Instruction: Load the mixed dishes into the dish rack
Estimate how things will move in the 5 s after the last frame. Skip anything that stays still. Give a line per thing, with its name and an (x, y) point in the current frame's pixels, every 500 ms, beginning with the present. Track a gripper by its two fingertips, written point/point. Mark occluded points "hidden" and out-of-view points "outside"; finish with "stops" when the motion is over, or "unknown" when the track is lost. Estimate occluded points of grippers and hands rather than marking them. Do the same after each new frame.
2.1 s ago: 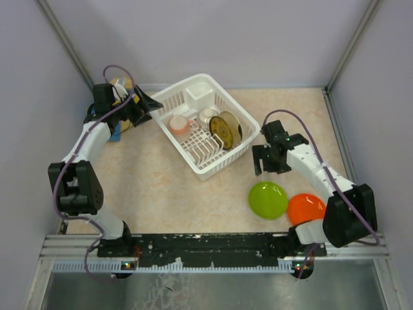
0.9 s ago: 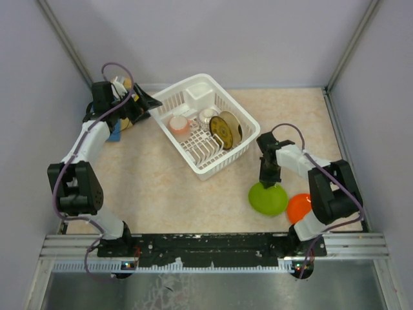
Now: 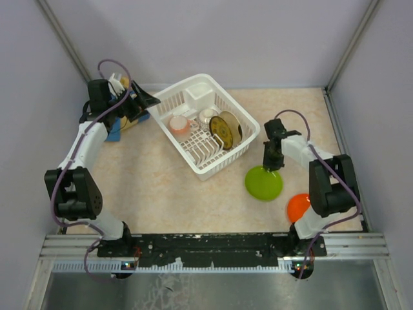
green plate: (264, 183) (264, 183) (259, 182) (251, 181) (249, 176) (264, 153) (279, 129) (288, 108) (256, 105) (233, 101) (224, 98)
robot's left gripper: (147, 111)/(159, 101) (147, 112)/(158, 101) (147, 112)/(158, 102) (148, 142)/(160, 132) (146, 143)/(159, 132) (150, 123)/(163, 113) (177, 106)/(189, 99) (199, 108)/(209, 102) (211, 107)/(219, 100) (214, 106)/(221, 99) (218, 104)/(219, 102)
robot's right gripper: (267, 169)/(270, 170) (272, 168)/(288, 171) (267, 175)/(279, 179) (264, 179)/(265, 179) (267, 179)/(267, 179) (280, 169)/(281, 169) (302, 139)/(303, 140) (309, 113)/(309, 113) (270, 108)/(271, 108) (248, 105)/(249, 105) (240, 102)/(241, 103)

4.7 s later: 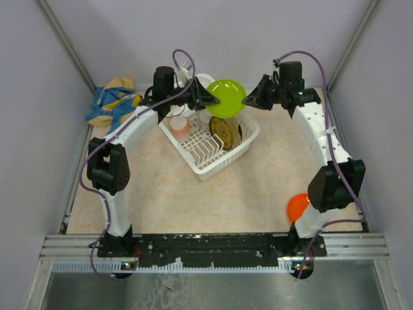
green plate: (226, 98) (223, 99) (222, 99) (220, 106) (214, 128) (216, 130) (215, 131) (214, 135) (213, 138) stops
robot's left gripper: (217, 104)/(220, 101) (220, 106)/(221, 105) (210, 109)/(215, 100) (156, 100)/(167, 89) (158, 111)/(167, 99) (157, 115)/(167, 103) (156, 115)/(166, 103) (156, 117)/(166, 106) stops
robot's right gripper: (243, 102)/(243, 102) (234, 99)/(237, 101) (231, 101)/(232, 102) (220, 101)/(221, 101) (219, 119)/(220, 118) (219, 122)/(220, 121) (218, 122)/(219, 122) (217, 127)/(217, 126) (217, 131)/(217, 130) (216, 136)/(219, 134) (214, 139)/(226, 132)

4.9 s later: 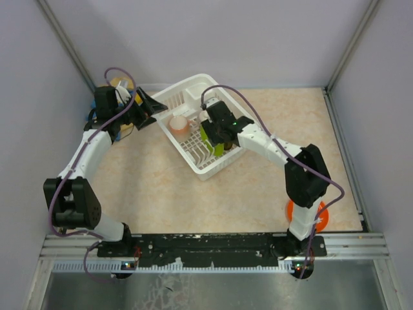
orange plate: (307, 212) (307, 212) (307, 212) (307, 212) (307, 212) (307, 212) (306, 209) (303, 204) (301, 199) (294, 184) (288, 166)
robot's left gripper: (156, 119)/(166, 107) (156, 118)/(166, 108) (157, 119)/(168, 108) (167, 119)/(180, 109) (169, 124)/(183, 114) (164, 127)/(179, 119) (164, 128)/(179, 120) (164, 129)/(179, 121) (164, 129)/(179, 121) (165, 135)/(181, 132) (184, 140)/(197, 146)
robot's right gripper: (214, 139)/(225, 133) (223, 128)/(237, 122) (264, 126)/(288, 129) (286, 171)/(305, 181) (287, 186)/(303, 199) (287, 189)/(300, 200) (299, 204)/(306, 210) (303, 210)/(303, 210) (294, 194)/(295, 194) (282, 165)/(282, 165) (283, 152)/(284, 152)

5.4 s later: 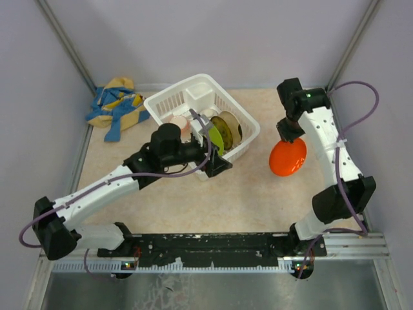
orange plate: (288, 157) (276, 152) (271, 148) (268, 145) (272, 143) (262, 133) (249, 120) (244, 121) (239, 124) (228, 125) (214, 127)
robot's left gripper: (219, 149)/(232, 164) (235, 143)/(247, 160) (248, 141)/(259, 158) (257, 142)/(263, 150) (261, 143)/(262, 144) (255, 139)/(255, 139) (236, 119)/(237, 119) (230, 127)/(230, 127) (228, 127)/(228, 127) (179, 117)/(188, 115) (150, 127)/(162, 121)
robot's right gripper: (285, 140)/(285, 140) (275, 135)/(275, 135) (272, 128)/(272, 128) (270, 126)/(270, 126) (271, 125)/(273, 128) (271, 104)/(285, 129) (259, 112)/(278, 117) (254, 118)/(270, 117) (251, 127)/(252, 127) (238, 124)/(239, 124) (225, 125)/(226, 124)

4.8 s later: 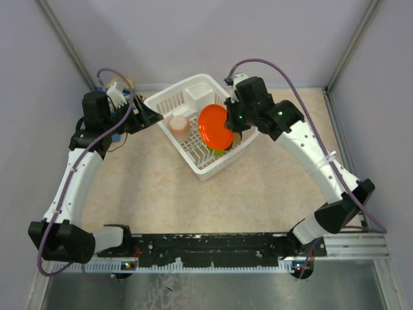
orange plate: (216, 127) (209, 125) (207, 127) (204, 129) (204, 135) (202, 140) (202, 144) stops
robot's left gripper: (151, 122)/(163, 116) (147, 128)/(159, 121) (146, 128)/(157, 120) (145, 128)/(157, 120) (145, 128)/(157, 120) (145, 128)/(156, 120) (144, 128)/(156, 120) (143, 131)/(156, 124) (135, 141)/(151, 131) (109, 147)/(130, 140) (123, 156)/(142, 153)
robot's right gripper: (227, 124)/(228, 124) (217, 122)/(218, 121) (214, 121)/(215, 121) (211, 123)/(212, 122) (211, 130)/(211, 130) (209, 135)/(209, 135) (207, 142)/(210, 141) (201, 147)/(219, 137) (205, 137)/(228, 127) (258, 141)/(285, 140) (260, 149)/(286, 148)

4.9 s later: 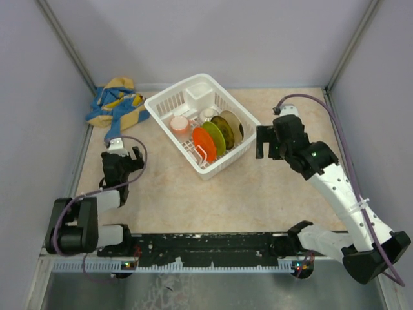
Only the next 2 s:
robot's left gripper: (121, 157)/(140, 154) (125, 158)/(145, 157) (131, 145)/(151, 147) stops
robot's right gripper: (260, 148)/(286, 147) (274, 148)/(299, 149) (280, 152)/(303, 155) (279, 150)/(301, 153) (278, 147)/(300, 149)

